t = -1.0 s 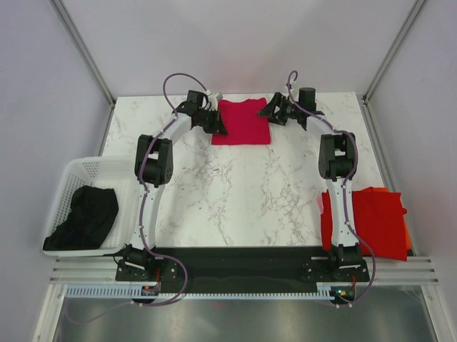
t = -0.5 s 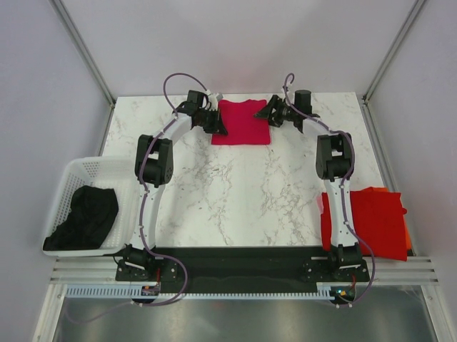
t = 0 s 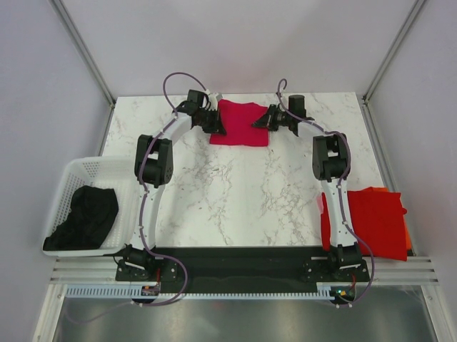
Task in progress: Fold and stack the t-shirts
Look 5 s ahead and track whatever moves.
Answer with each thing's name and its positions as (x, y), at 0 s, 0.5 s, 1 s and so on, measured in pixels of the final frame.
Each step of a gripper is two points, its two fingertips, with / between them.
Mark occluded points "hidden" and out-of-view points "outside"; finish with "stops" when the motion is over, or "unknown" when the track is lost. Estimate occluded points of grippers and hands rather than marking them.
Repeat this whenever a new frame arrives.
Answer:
folded magenta t-shirt: (241, 124) (258, 151) (284, 184) (312, 198) (335, 204) (348, 208) (355, 211) (358, 215) stops
robot's left gripper: (226, 134)/(226, 134) (198, 111)/(202, 112) (193, 126)/(196, 126) (192, 123)/(196, 124) (194, 124)/(197, 124) (199, 125)/(202, 125) (200, 124)/(203, 124) (200, 124)/(203, 125) (200, 129)/(204, 129) (185, 120)/(199, 122) (183, 123)/(203, 126)
robot's right gripper: (252, 128)/(252, 128) (272, 147)/(272, 147) (295, 173)/(295, 173) (323, 181)/(323, 181) (340, 191)/(340, 191) (355, 195)/(355, 195) (376, 207)/(376, 207) (385, 208)/(385, 208) (385, 199)/(412, 199) (348, 156)/(374, 148) (287, 131)/(307, 122)

